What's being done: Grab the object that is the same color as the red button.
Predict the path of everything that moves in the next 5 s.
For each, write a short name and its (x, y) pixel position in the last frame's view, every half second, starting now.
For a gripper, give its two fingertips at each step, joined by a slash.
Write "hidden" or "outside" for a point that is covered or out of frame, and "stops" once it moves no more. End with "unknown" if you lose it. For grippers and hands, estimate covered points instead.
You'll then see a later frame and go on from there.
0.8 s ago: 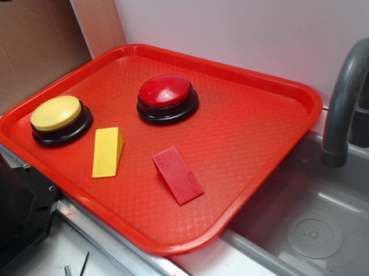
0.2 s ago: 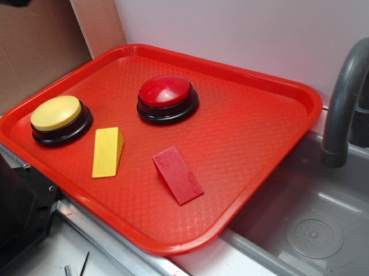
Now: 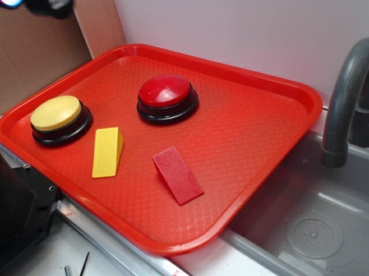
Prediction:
red wedge block: (177, 175) (177, 175) (177, 175) (177, 175) (177, 175) (183, 169) (184, 162) (181, 164) (180, 164) (179, 160) (181, 157)
robot's right gripper: (25, 11)/(62, 20) (94, 58)/(152, 58) (109, 115)/(167, 117) (112, 117)/(171, 118) (142, 169)/(200, 160) (173, 166)/(225, 153) (171, 166)/(224, 157) (156, 123)/(208, 130) (166, 131)/(204, 150) (162, 154)/(197, 177) (185, 147)/(218, 169)

